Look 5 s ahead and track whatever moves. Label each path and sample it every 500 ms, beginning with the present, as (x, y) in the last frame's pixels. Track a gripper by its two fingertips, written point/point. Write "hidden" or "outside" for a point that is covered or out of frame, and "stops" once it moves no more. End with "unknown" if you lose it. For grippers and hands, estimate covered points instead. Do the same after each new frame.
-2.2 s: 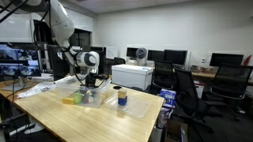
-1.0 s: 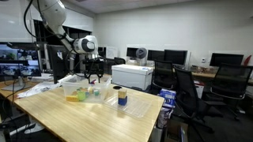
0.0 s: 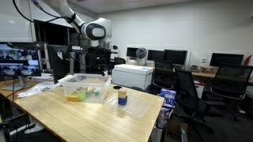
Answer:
blue, red and white toy block: (106, 73) (111, 74) (115, 77) (117, 79) (120, 79) (123, 81) (122, 85) (122, 86) stops
gripper: (109, 75)/(101, 73) (113, 76)/(106, 72) (115, 79)/(110, 74) (116, 81)/(113, 75) (120, 81)/(118, 76) (122, 84)/(120, 78) (122, 87)/(121, 81) (122, 88)/(120, 83) (122, 89)/(120, 84) (121, 86)/(119, 81) (114, 67)/(108, 66)

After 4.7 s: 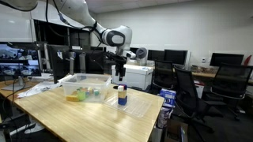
lime green cylinder: (81, 96) (81, 96) (81, 96) (81, 96) (82, 96) (82, 96) (85, 90) (87, 83) (90, 76) (97, 64) (106, 64)
gripper: (120, 81)/(117, 76) (109, 66)/(103, 65) (95, 76)/(88, 75) (89, 84)/(80, 82) (90, 89)/(80, 87) (89, 96)/(79, 94) (90, 95)/(82, 95) (92, 88)/(85, 88) (93, 77)/(87, 76) (101, 63)/(95, 63) (109, 64)/(104, 63)

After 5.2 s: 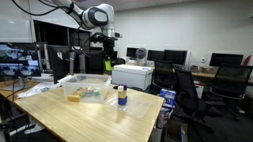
lime green cylinder: (109, 65) (117, 71) (122, 76) (124, 79) (123, 79) (123, 81) stops
gripper: (112, 67)/(108, 66) (119, 72)/(116, 71) (124, 78)/(122, 75) (127, 81)/(125, 78) (124, 80)/(122, 77) (124, 83)/(122, 80) (123, 83)/(121, 80) (122, 85)/(118, 81) (121, 83)/(117, 80) (120, 71)/(114, 72) (111, 69)/(104, 69)

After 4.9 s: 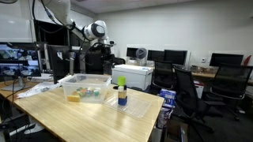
long yellow block: (74, 98) (74, 98) (74, 98) (73, 98) (72, 99) (72, 99) (75, 99) (85, 99) (91, 99) (83, 100) (81, 100)
gripper: (113, 68)/(107, 69) (95, 77)/(87, 77) (86, 83)/(76, 82) (87, 90)/(76, 88) (83, 93)/(71, 90) (80, 94)/(68, 92) (82, 98)/(69, 96) (92, 97)/(86, 98) (96, 95)/(93, 96) (92, 96)/(83, 96) (96, 93)/(86, 93)

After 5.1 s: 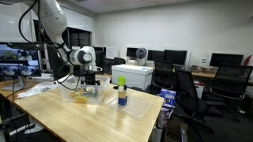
long yellow block: (81, 100) (81, 100) (80, 100) (82, 100) (88, 100) (92, 98) (93, 98) (94, 96) (93, 96) (91, 97) (91, 98)
small teal block: (94, 94) (94, 94) (94, 94) (94, 95) (93, 95) (92, 94) (92, 93) (91, 91) (88, 93) (86, 94) (85, 94)
gripper: (96, 94)/(86, 93) (90, 94)/(81, 91) (86, 98)/(76, 95) (88, 100)/(76, 98) (92, 99)/(83, 99) (91, 99)/(89, 99) (89, 97)/(86, 97) (94, 89)/(87, 90) (96, 88)/(90, 88) (95, 95)/(91, 95) (96, 96)/(92, 94)

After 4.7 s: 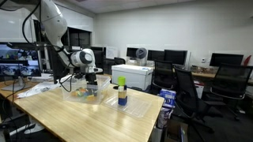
small teal block: (86, 94) (85, 94) (84, 94) (84, 94) (84, 94) (84, 94) (86, 93) (86, 93) (84, 92) stops
gripper: (96, 96)/(91, 95) (95, 95)/(92, 93) (93, 95)/(92, 93) (93, 97)/(91, 95) (95, 99)/(93, 97) (98, 97)/(97, 96) (100, 94)/(99, 94) (98, 95)/(95, 95) (93, 96)/(89, 95) (90, 96)/(87, 96) (89, 96)/(88, 95)

